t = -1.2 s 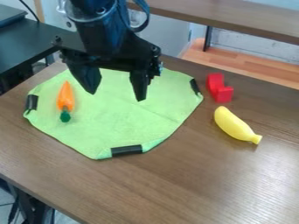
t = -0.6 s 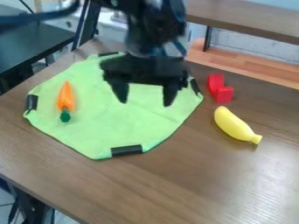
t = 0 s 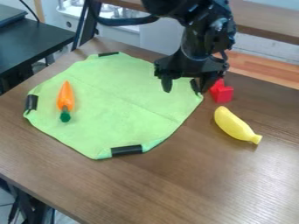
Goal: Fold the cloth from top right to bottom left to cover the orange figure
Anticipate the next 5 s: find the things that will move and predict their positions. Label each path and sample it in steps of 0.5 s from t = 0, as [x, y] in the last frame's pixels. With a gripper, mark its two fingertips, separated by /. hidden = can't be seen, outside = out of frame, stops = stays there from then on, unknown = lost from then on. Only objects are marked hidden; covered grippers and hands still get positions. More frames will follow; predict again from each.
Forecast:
green cloth: [112, 104] [112, 104] [112, 104] [112, 104] [112, 104] [112, 104] [111, 104] [107, 105] [102, 107] [93, 105] [83, 103]
black robot gripper: [167, 92]/[202, 93] [175, 87]/[206, 87] [181, 89]/[209, 89] [183, 90]/[209, 91] [181, 91]/[206, 92] [184, 91]/[199, 92] [185, 93]/[191, 93] [164, 91]/[170, 91] [132, 85]/[138, 86] [95, 79]/[101, 79] [61, 72]/[68, 73]

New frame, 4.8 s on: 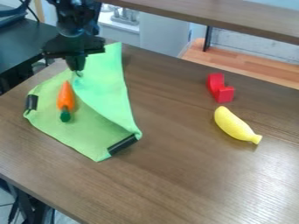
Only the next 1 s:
green cloth: [88, 104] [78, 104] [75, 107]
black robot gripper: [74, 71]/[80, 71] [45, 74]/[52, 75] [29, 75]/[45, 72]

